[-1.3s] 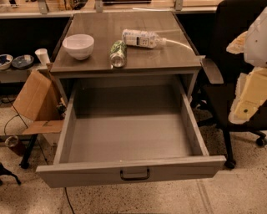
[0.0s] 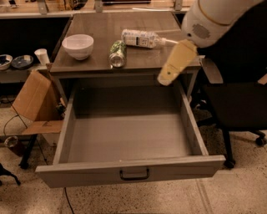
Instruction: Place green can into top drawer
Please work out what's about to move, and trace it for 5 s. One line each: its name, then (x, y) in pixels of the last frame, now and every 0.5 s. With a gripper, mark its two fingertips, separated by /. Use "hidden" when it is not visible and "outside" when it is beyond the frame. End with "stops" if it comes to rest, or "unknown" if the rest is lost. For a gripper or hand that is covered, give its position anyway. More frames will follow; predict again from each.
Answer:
green can: (118, 53) (118, 53) (118, 53) (118, 53) (118, 53) (118, 53) (118, 53) (118, 53) (118, 53) (120, 53) (124, 52)
robot gripper with yellow fingers: (163, 82)/(193, 33) (123, 65)/(160, 31) (107, 58)/(150, 31) (103, 57)/(151, 33) (101, 58)/(152, 42) (103, 60)/(151, 48) (105, 56)/(152, 48) (102, 52)/(148, 50) (100, 54)/(144, 56) (108, 55)/(138, 55) (116, 50)/(133, 50)

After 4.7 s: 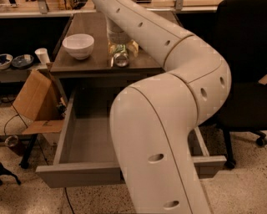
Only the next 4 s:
green can: (121, 53) (124, 50) (123, 45) (126, 44) (133, 45) (142, 65) (144, 96) (131, 123) (122, 128)
robot gripper with yellow fingers: (111, 55)/(136, 55) (116, 48)/(133, 48) (114, 43)/(132, 43) (116, 42)/(136, 41) (123, 41)/(144, 40) (131, 61)/(153, 60) (133, 89)/(154, 89) (124, 116)/(142, 118) (116, 122)/(132, 125)

